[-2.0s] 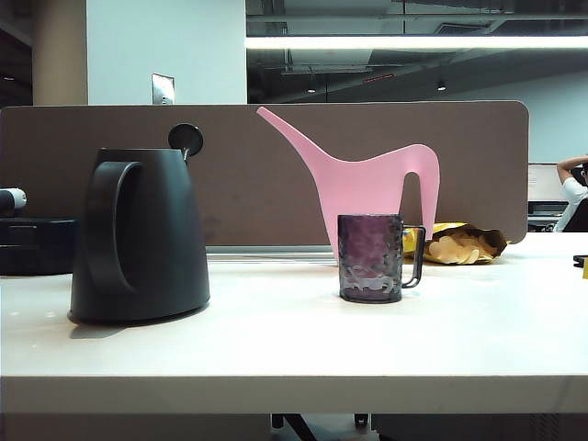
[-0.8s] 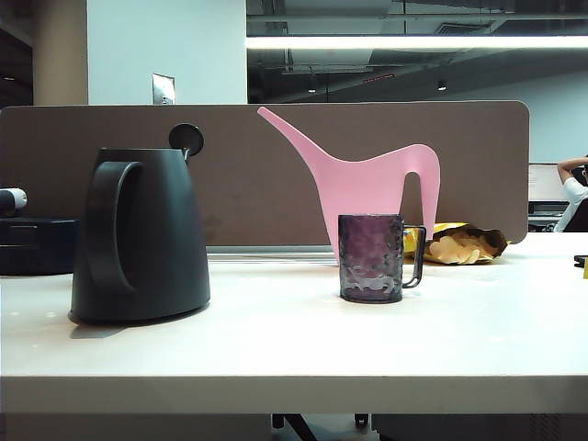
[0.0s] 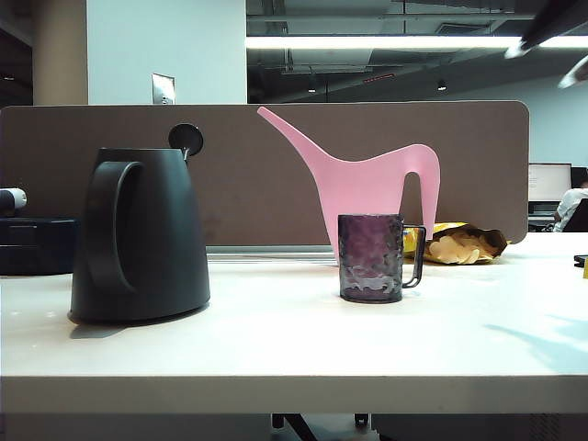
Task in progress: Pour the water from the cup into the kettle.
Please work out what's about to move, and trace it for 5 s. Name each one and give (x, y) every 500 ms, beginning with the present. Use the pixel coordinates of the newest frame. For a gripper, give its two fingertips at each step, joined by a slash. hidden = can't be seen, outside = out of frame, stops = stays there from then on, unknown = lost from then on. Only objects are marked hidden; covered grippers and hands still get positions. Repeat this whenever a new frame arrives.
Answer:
textured gray glass mug: (377, 258) (377, 258) (376, 258) (375, 257) (372, 254) (367, 249) (368, 227) (377, 187) (378, 130) (331, 82) (281, 73)
robot's right gripper: (520, 43)/(571, 74) (454, 184)/(502, 206) (432, 235)/(475, 251) (423, 232)/(462, 246) (396, 244)/(433, 256) (400, 263)/(402, 263) (400, 253)/(402, 253) (412, 200)/(413, 200) (414, 140)/(415, 140) (366, 84)/(368, 84) (317, 37)/(319, 37)

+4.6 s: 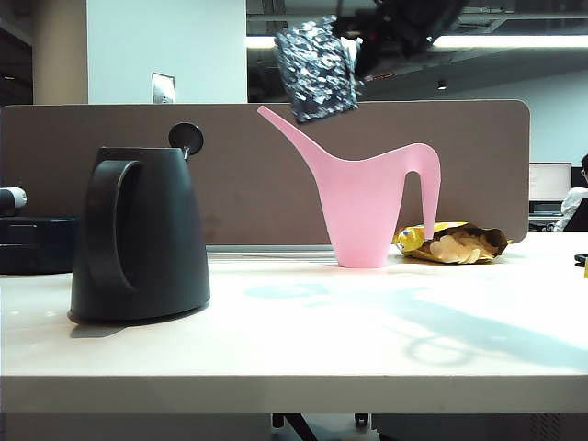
textured gray glass mug: (319, 70) (265, 74) (216, 81) (203, 100) (191, 99) (185, 103) (184, 103) (181, 101) stops
robot's right gripper: (353, 70)/(355, 70) (301, 43)/(303, 42) (251, 65)/(253, 64) (242, 77)/(243, 76) (213, 63)/(214, 61) (196, 68)/(197, 66) (193, 66)/(194, 64) (183, 60)/(183, 58) stops

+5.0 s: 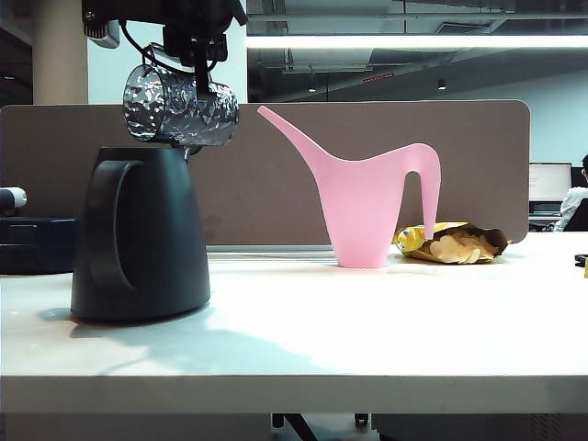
textured gray glass mug: (180, 98) (178, 79) (236, 42) (334, 2) (370, 43) (388, 117) (403, 195) (399, 238) (406, 253) stops
robot's right gripper: (183, 57)/(182, 54) (183, 45)/(183, 43) outside outside (413, 4)/(416, 4) (442, 121)/(445, 121) (441, 206)/(443, 206) (441, 258)/(444, 258) (451, 262)/(454, 262) (444, 278)/(470, 281) (459, 262)/(485, 264)

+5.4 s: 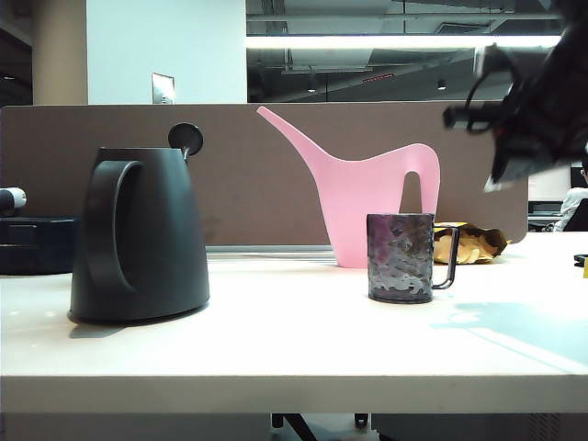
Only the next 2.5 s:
robot's right gripper: (493, 180)/(499, 181) outside outside outside outside outside

